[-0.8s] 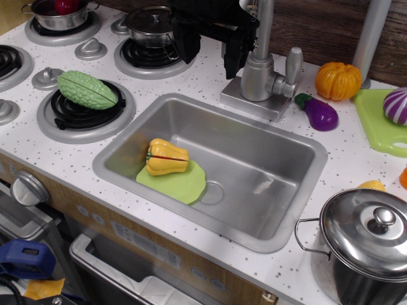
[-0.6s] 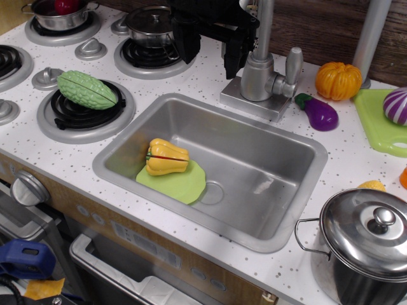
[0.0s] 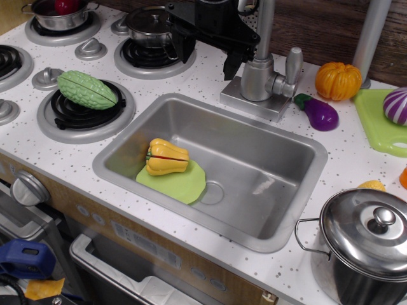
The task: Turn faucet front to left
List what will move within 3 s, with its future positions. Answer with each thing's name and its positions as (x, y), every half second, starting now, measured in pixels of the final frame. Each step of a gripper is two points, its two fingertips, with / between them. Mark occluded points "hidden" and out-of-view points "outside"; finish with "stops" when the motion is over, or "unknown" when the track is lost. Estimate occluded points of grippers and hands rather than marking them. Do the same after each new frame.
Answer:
black robot gripper: (184, 63)/(227, 80) (190, 58)/(232, 77) (186, 51)/(227, 69) (185, 40)/(199, 45) (162, 42)/(170, 44) (163, 24)/(171, 26) (164, 13)/(171, 15)

